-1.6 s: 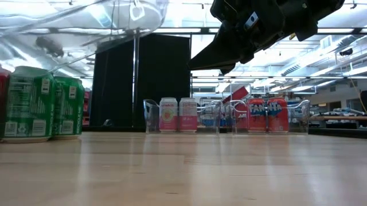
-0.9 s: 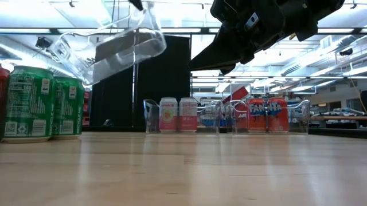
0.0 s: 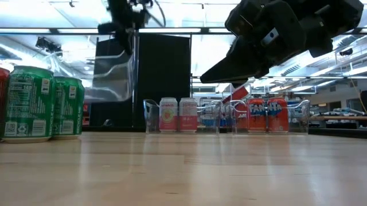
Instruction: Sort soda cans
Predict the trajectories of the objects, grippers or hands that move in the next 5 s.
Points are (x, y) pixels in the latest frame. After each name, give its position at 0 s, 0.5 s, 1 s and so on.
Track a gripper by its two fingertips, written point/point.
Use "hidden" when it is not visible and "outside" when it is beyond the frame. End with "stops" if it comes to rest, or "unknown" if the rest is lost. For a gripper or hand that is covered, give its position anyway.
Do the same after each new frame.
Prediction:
clear plastic bin: (89, 77) (91, 98) (93, 112) (95, 113) (97, 114) (101, 116) (104, 116) stops
robot's left gripper: (131, 56)/(131, 56) (129, 85)/(129, 85) (129, 89)/(127, 90) (123, 93)/(122, 93) (109, 114)/(109, 114) (126, 119)/(126, 119) (138, 120)/(138, 120) (146, 115)/(146, 115) (140, 91)/(140, 91) (102, 69)/(102, 69) (89, 56)/(92, 53)
robot's right gripper: (203, 80)/(203, 80) (203, 79)/(203, 79) (203, 79)/(203, 79) (203, 79)/(203, 79) (203, 79)/(203, 79) (202, 79)/(202, 79) (202, 79)/(202, 79) (202, 79)/(202, 79) (198, 74)/(198, 74) (189, 63)/(189, 63) (185, 56)/(185, 56)

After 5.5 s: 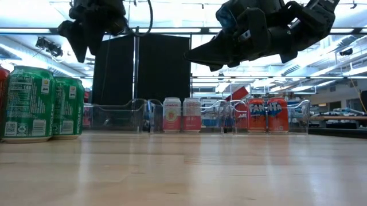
green Sprite can: (64, 108) (78, 111) (91, 114) (104, 117) (119, 120) (133, 122) (144, 118) (141, 89) (138, 60) (162, 11) (166, 0)
robot's left gripper: (81, 63)/(93, 56) (72, 65)/(86, 59) (58, 85)/(67, 83) (70, 85)/(82, 80) (94, 85)/(98, 85) (118, 78)/(119, 78) (120, 58)/(120, 57) (121, 61)/(121, 61) outside outside outside
robot's right gripper: (186, 57)/(185, 57) (187, 57)/(186, 58) (187, 57)/(186, 57) (187, 56)/(186, 57) (166, 43)/(167, 47) (140, 78)/(147, 83) (146, 135)/(158, 129) (139, 134)/(148, 131) (137, 73)/(144, 80) (149, 1)/(155, 16) outside/(155, 4)

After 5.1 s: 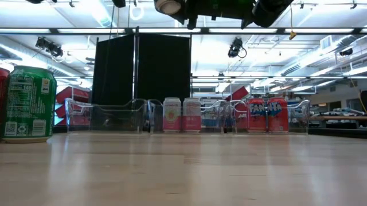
green Sprite can: (166, 0) (164, 2) (162, 4) (159, 6) stops
robot's right gripper: outside/(155, 3) outside/(156, 5) outside/(153, 10) (147, 2)/(153, 17) (147, 7)/(153, 21) (147, 3)/(153, 18) stops

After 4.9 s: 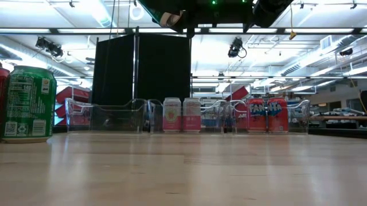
green Sprite can: (158, 7) (158, 7) (158, 7) (158, 7) (159, 8) (158, 8) (142, 19) (120, 50) (97, 89) (96, 103) (95, 113)
robot's left gripper: outside outside (142, 0)/outside (150, 5)/outside (152, 7)/outside (150, 7)/outside (134, 19)/(141, 6) (114, 48)/(124, 44) (90, 86)/(101, 86) (89, 99)/(102, 99) (87, 111)/(100, 112)
robot's right gripper: (147, 3)/(153, 18) (147, 3)/(153, 17) (147, 2)/(153, 17) (147, 1)/(152, 16) (147, 3)/(152, 18) (153, 11)/(160, 26) (168, 26)/(174, 36) (174, 44)/(179, 52) (177, 49)/(182, 58) (176, 45)/(180, 53) (176, 44)/(180, 52)

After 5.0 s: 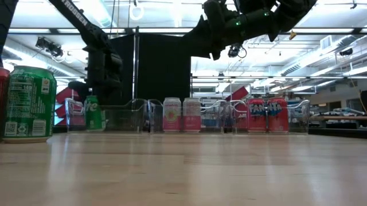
robot's left gripper: (87, 111)/(100, 112) (86, 112)/(103, 112) (87, 107)/(101, 108) (93, 87)/(106, 88) (118, 48)/(124, 44) (122, 26)/(123, 18) (103, 28)/(94, 17) (71, 29)/(62, 11) (62, 46)/(49, 27) (46, 67)/(22, 56) (51, 75)/(25, 67)
robot's right gripper: (176, 44)/(180, 52) (176, 44)/(180, 52) (175, 43)/(179, 51) (175, 43)/(179, 51) (175, 40)/(178, 49) (184, 47)/(185, 54) stops

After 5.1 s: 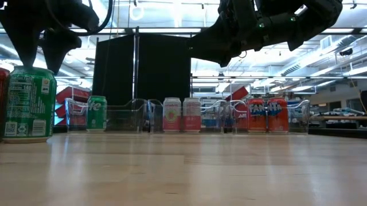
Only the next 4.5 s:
green Sprite can: (30, 105) (29, 105) (29, 105) (69, 76) (98, 55) (93, 68) (90, 89) (84, 100) (77, 112) (77, 112)
robot's left gripper: (54, 76)/(29, 67) (42, 90)/(15, 84) (44, 90)/(25, 85) (63, 72)/(54, 61) (95, 45)/(106, 39) (84, 60)/(98, 59) (83, 82)/(96, 83) (74, 101)/(87, 103) (73, 98)/(87, 101) (86, 83)/(97, 84)

